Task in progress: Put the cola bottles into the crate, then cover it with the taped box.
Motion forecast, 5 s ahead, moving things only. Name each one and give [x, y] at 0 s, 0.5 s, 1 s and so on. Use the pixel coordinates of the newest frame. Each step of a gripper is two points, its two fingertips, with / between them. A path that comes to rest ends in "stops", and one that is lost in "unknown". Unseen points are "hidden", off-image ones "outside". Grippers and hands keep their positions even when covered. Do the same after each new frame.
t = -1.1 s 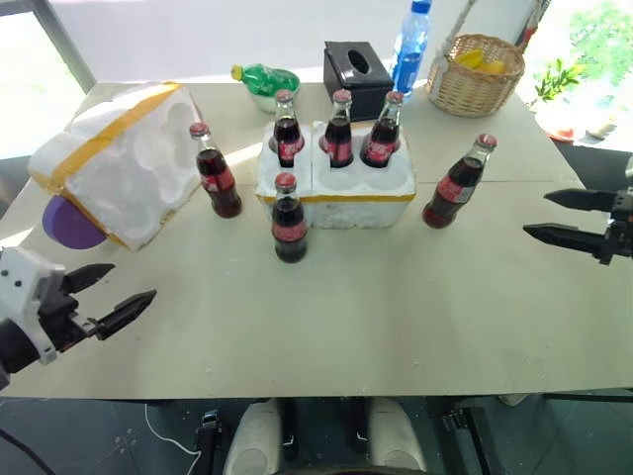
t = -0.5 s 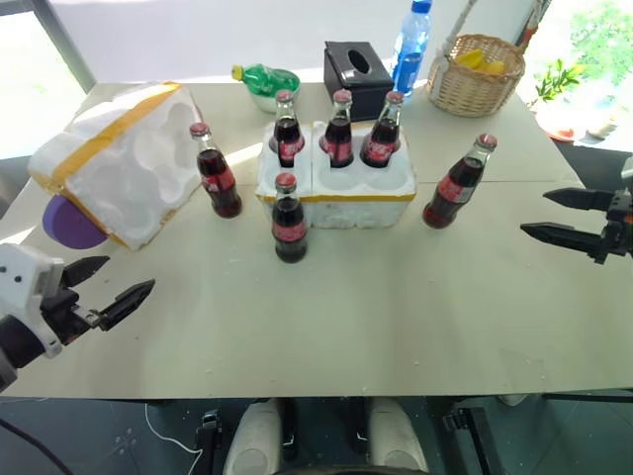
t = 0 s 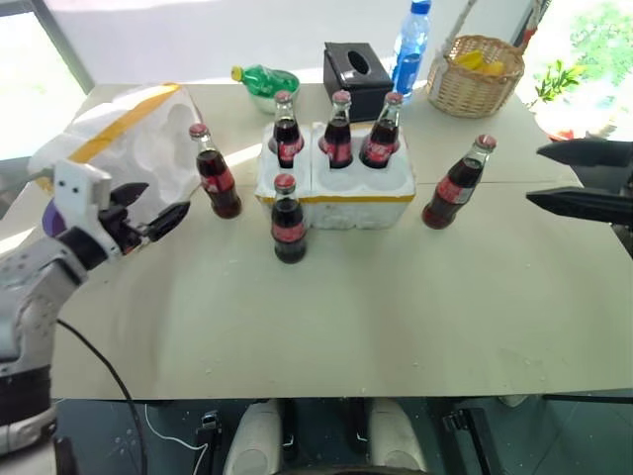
glass cola bottle: [218, 176] [222, 164] [227, 149] [258, 103] [347, 115] [351, 149] [358, 158] stops
glass cola bottle: [289, 222] [291, 221] [295, 219] [300, 218] [300, 218] [300, 218] [301, 217] [305, 217] [305, 214] [283, 152] [278, 126]
glass cola bottle: [457, 185] [462, 186] [465, 187] [472, 188] stops
white foam box with yellow tape: [121, 163] [123, 161] [125, 157] [131, 153] [131, 153] [131, 153] [132, 153] [137, 152] stops
left gripper: [149, 184]/[191, 202] [188, 162]/[225, 181] [216, 144]/[250, 164] [261, 105]/[298, 123] [354, 118]/[381, 137] [343, 145]/[364, 168] [288, 121]/[307, 156] [279, 196]/[288, 237] [304, 207]/[318, 238] [292, 157]/[313, 178] [284, 130]/[305, 152]
right gripper: [535, 150]/[524, 196] [499, 156]/[488, 202] [475, 156]/[462, 204] [468, 165]/[448, 212] [497, 174]/[465, 221] [486, 177]/[455, 219] [458, 172]/[433, 210] [445, 172]/[423, 209] [449, 176]/[425, 211] [450, 180]/[426, 214] [455, 187]/[428, 218]

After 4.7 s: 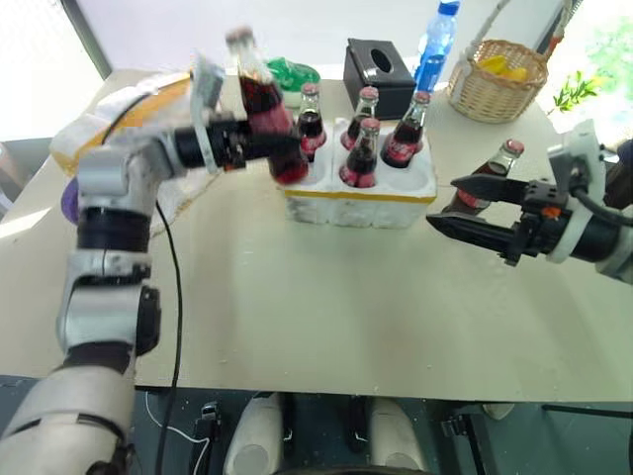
glass cola bottle: [358, 158] [358, 158] [354, 158] [346, 158] [343, 158] [340, 158] [338, 158] [333, 158] [335, 158] [338, 158] [343, 158]
glass cola bottle: [268, 112] [285, 136] [295, 156] [290, 157] [286, 157] [284, 157] [281, 157] [276, 157] [278, 157] [281, 157] [286, 157]
glass cola bottle: [478, 189] [475, 188] [470, 187] [464, 185] [462, 174] [431, 141] [398, 143] [385, 158] [387, 160] [390, 160] [394, 160]
white foam box with yellow tape: [140, 150] [136, 152] [129, 154] [123, 158] [119, 160] [117, 161] [114, 163] [110, 164] [111, 163] [123, 160] [141, 66]
left gripper: [280, 124]/[303, 142] [286, 134]/[307, 160] [272, 141]/[290, 173] [247, 163]/[268, 199] [250, 178]/[274, 214] [241, 171]/[269, 206] [221, 172]/[250, 206] [94, 191]/[95, 229] [25, 198]/[38, 232] [51, 199]/[74, 223] [88, 104]/[101, 117]
right gripper: [449, 182]/[425, 217] [459, 190]/[429, 219] [478, 198]/[441, 219] [489, 193]/[449, 197] [474, 168]/[437, 174] [439, 136]/[402, 148] [409, 139]/[374, 153] [442, 112]/[412, 141] [445, 101]/[425, 143] [438, 116]/[419, 158] [471, 139]/[446, 175]

